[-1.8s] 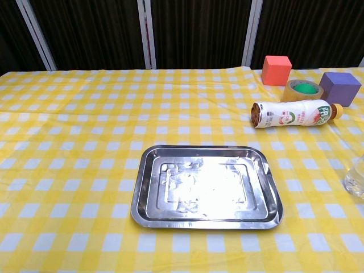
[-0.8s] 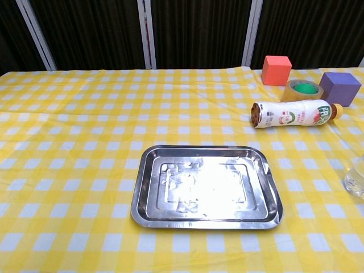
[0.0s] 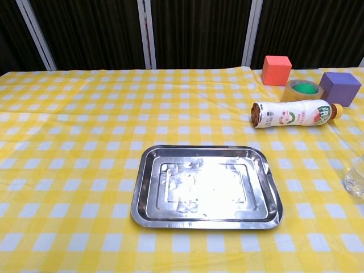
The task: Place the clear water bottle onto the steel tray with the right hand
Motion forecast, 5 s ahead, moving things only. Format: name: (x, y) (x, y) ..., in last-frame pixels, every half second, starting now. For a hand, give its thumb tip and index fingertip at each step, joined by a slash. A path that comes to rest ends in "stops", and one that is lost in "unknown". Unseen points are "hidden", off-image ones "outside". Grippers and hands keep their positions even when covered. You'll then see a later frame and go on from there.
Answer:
clear water bottle: (357, 176) (357, 176) (356, 175) (355, 170) (356, 167) (344, 129) (327, 101) (314, 61) (321, 49) (331, 78) (332, 49)
right robot hand: outside outside (361, 151)/(363, 127) (358, 149)/(357, 132) (358, 140)/(358, 131) (330, 117)/(329, 108) (299, 106)/(298, 97) (280, 106)/(282, 97) outside (301, 82)/(299, 75) (298, 52)/(295, 45)

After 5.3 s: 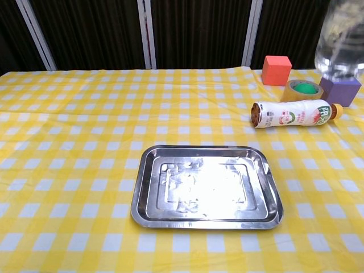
clear water bottle: (342, 34) (326, 101) hidden (345, 104) (300, 82) (330, 82) hidden (307, 110) (269, 110) (265, 133) (263, 150)
right robot hand: outside (290, 122)/(287, 111) outside (336, 82)/(328, 72) (263, 88)/(258, 79) (301, 80)/(297, 69) outside (284, 111)/(281, 101) (235, 123)/(235, 114) (233, 141)/(234, 130) (231, 168)/(228, 142)

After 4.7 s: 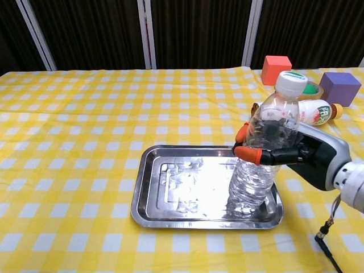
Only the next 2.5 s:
clear water bottle: (266, 144) (260, 153) (261, 156) (267, 155) stops
right robot hand: (235, 151)/(237, 139) (229, 178)/(222, 143) (238, 192)/(230, 141) (323, 159)/(307, 112) outside outside

